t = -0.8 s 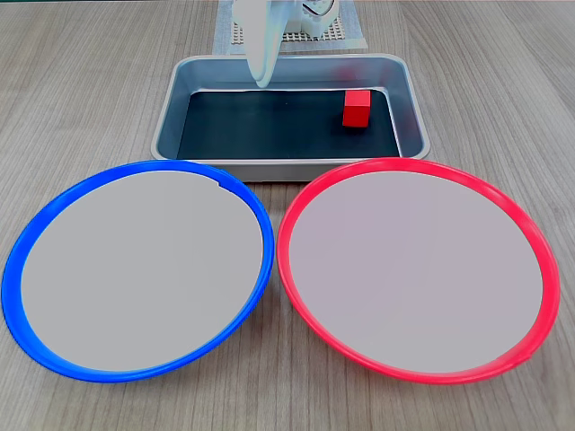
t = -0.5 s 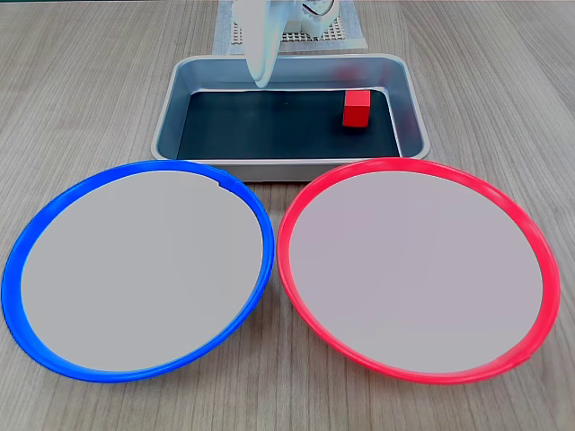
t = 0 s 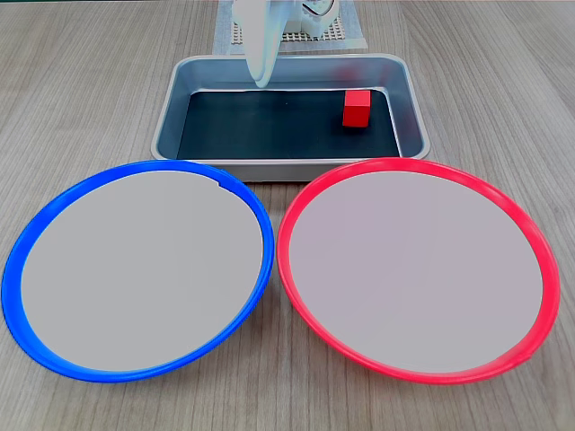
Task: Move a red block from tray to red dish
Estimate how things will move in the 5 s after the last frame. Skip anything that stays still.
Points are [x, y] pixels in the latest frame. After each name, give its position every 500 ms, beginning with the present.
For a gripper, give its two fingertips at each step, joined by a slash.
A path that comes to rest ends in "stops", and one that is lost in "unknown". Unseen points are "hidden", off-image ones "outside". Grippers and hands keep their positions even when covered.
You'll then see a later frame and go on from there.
red block: [357, 109] [357, 109] [357, 109] [357, 109] [357, 109] [357, 109] [343, 109] [447, 83] [524, 148] [383, 268] [386, 271]
white robot gripper: [261, 86]/[258, 79] [261, 86]/[258, 79] [261, 72]/[259, 64] outside [331, 84]/[368, 84] [328, 99]/[383, 97] [324, 115]/[362, 114] [419, 107]/[465, 98] [482, 174]/[569, 167] [361, 268]/[403, 268] [426, 118]/[487, 88]

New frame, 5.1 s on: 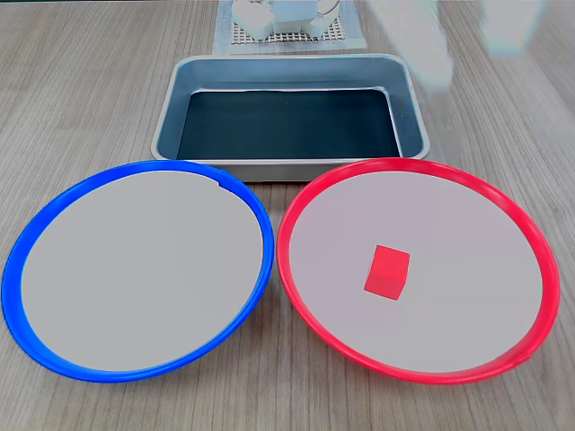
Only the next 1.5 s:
white robot gripper: [439, 88]/[503, 52] [301, 66]/[309, 52] [271, 81]/[268, 73] [270, 86]/[267, 78]

